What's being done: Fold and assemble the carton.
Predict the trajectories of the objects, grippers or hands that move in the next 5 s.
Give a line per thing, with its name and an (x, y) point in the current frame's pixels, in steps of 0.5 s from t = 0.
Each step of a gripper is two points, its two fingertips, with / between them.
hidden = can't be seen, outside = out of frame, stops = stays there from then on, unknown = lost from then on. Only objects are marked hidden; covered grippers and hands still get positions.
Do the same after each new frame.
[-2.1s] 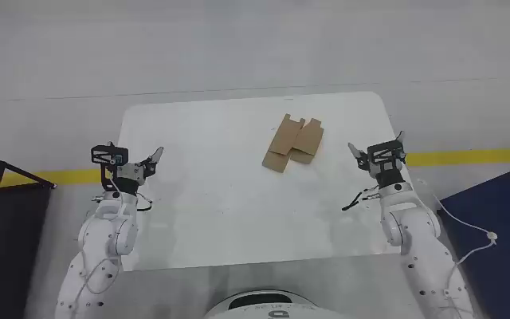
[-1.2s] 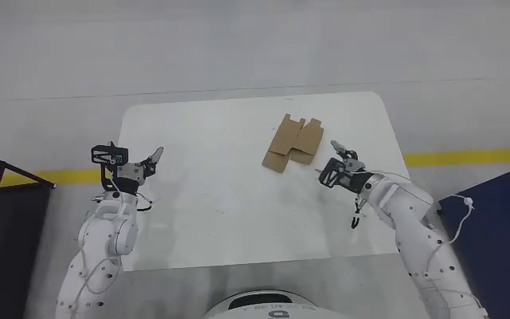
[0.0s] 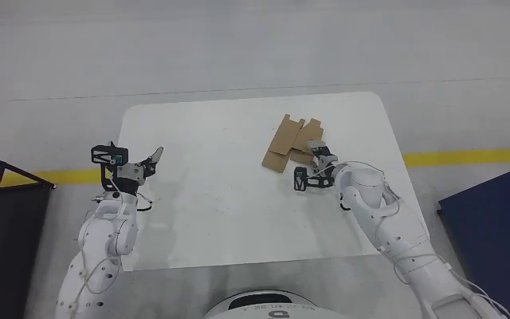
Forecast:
brown cardboard carton: (292, 143) (291, 140) (288, 137) (306, 123) (323, 108) (308, 123) (303, 137) (312, 132) (342, 116) (372, 100) (338, 90)
robot's right gripper: (311, 171)/(311, 141) (308, 157)/(309, 141) (304, 146)/(305, 139) (323, 122)/(323, 121) (341, 129)/(341, 129) (332, 137)/(332, 138) (346, 150)/(347, 150) (336, 137)/(336, 136) (349, 127)/(349, 127) (365, 143)/(365, 143) (331, 136)/(331, 135)

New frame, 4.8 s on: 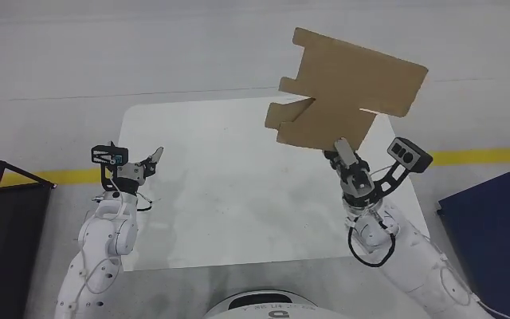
brown cardboard carton: (343, 90) (329, 90) (280, 126) (272, 131) (268, 138) (267, 145) (266, 146) (258, 156) (250, 161) (239, 150) (230, 144)
robot's left gripper: (112, 143)/(164, 150) (112, 143)/(164, 150) (112, 143)/(164, 150) (112, 143)/(164, 150) (112, 143)/(164, 150) (121, 145)/(171, 153) (202, 167)/(194, 163) (243, 178)/(228, 154) (250, 163)/(250, 162) (239, 152)/(239, 152) (223, 141)/(223, 141)
robot's right gripper: (339, 138)/(338, 138) (334, 133)/(334, 133) (288, 151)/(289, 150) (291, 150)/(291, 150) (288, 157)/(288, 156) (291, 153)/(291, 152) (292, 145)/(292, 145) (285, 153)/(285, 153) (280, 160)/(279, 159) (284, 165)/(288, 142) (287, 172)/(318, 123)

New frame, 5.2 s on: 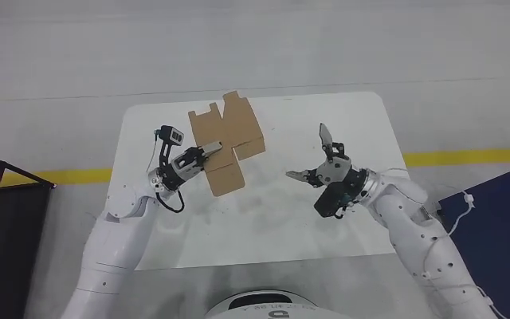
brown cardboard carton: (227, 142) (234, 146) (239, 143) (248, 141) (251, 141) (252, 144) (261, 149) (256, 158) (259, 161) (257, 159) (255, 164)
robot's left gripper: (223, 142)/(223, 142) (230, 147)/(230, 147) (236, 145)/(236, 145) (248, 144)/(248, 144) (249, 144)/(249, 144) (251, 149)/(251, 149) (230, 152)/(221, 141) (235, 150)/(224, 135) (237, 147)/(227, 133) (205, 143)/(193, 130) (199, 141)/(184, 127)
robot's right gripper: (286, 176)/(315, 127) (306, 156)/(310, 129) (299, 159)/(298, 142) (294, 148)/(284, 152) (275, 145)/(273, 148) (271, 148)/(271, 148) (281, 149)/(280, 149) (272, 162)/(272, 162) (268, 174)/(269, 174) (278, 156)/(278, 156) (272, 164)/(272, 164)

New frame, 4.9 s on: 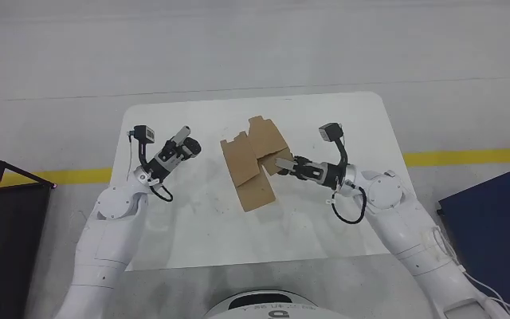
brown cardboard carton: (256, 161) (250, 176) (248, 177) (245, 178) (242, 179) (266, 156) (290, 134) (309, 117) (306, 123) (304, 144) (292, 158)
robot's left gripper: (198, 141)/(187, 129) (220, 148)/(193, 126) (227, 157)/(209, 134) (226, 152)/(194, 125) (213, 140)/(176, 114) (197, 136)/(156, 112) (197, 136)/(156, 112) (197, 136)/(156, 112) (197, 136)/(156, 112) (226, 142)/(221, 126) (233, 141)/(235, 134)
robot's right gripper: (275, 160)/(275, 160) (270, 174)/(269, 174) (271, 175)/(270, 175) (264, 181)/(264, 181) (267, 181)/(266, 181) (279, 167)/(279, 167) (300, 136)/(300, 137) (320, 131)/(320, 132) (326, 132)/(326, 133) (318, 158)/(318, 159) (307, 174)/(307, 174)

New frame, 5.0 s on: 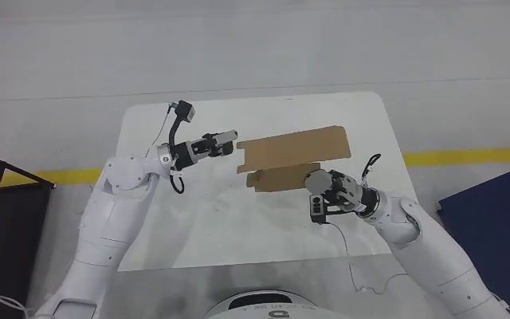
brown cardboard carton: (292, 158) (282, 163) (287, 172) (290, 167) (290, 166) (288, 163) (293, 161) (296, 161) (303, 157) (320, 144) (314, 148)
robot's left gripper: (233, 141)/(235, 134) (233, 158)/(236, 158) (243, 166)/(251, 170) (251, 169)/(261, 174) (223, 156)/(227, 152) (223, 159)/(222, 148) (244, 160)/(253, 152) (255, 166)/(267, 160) (254, 161)/(265, 155) (218, 142)/(217, 133) (216, 140)/(213, 130)
robot's right gripper: (307, 174)/(307, 174) (296, 176)/(296, 176) (293, 183)/(293, 183) (294, 183)/(294, 183) (304, 178)/(304, 178) (298, 177)/(298, 178) (303, 174)/(303, 175) (302, 177)/(302, 177) (310, 172)/(310, 172) (328, 159)/(328, 159) (328, 161)/(328, 161)

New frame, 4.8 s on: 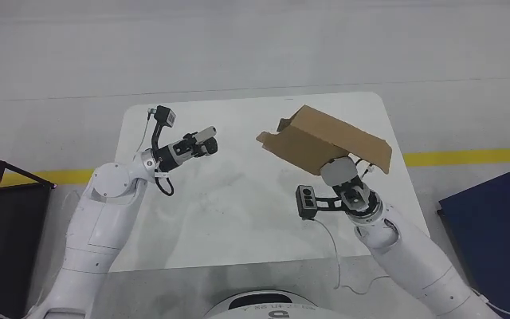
brown cardboard carton: (322, 141) (301, 159) (289, 167) (282, 169) (276, 170) (271, 171) (271, 169) (276, 167) (284, 164) (292, 161) (290, 160)
robot's left gripper: (216, 140)/(213, 130) (216, 140)/(213, 130) (216, 140)/(213, 130) (233, 155)/(226, 140) (251, 170)/(231, 152) (251, 161)/(226, 141) (249, 165)/(231, 149) (231, 156)/(218, 148) (222, 154)/(198, 148) (255, 155)/(248, 153) (264, 158)/(259, 157)
robot's right gripper: (329, 159)/(330, 159) (318, 167)/(318, 167) (306, 178)/(307, 178) (284, 186)/(284, 186) (286, 179)/(286, 180) (282, 179)/(282, 179) (282, 176)/(282, 177) (292, 169)/(292, 170) stops

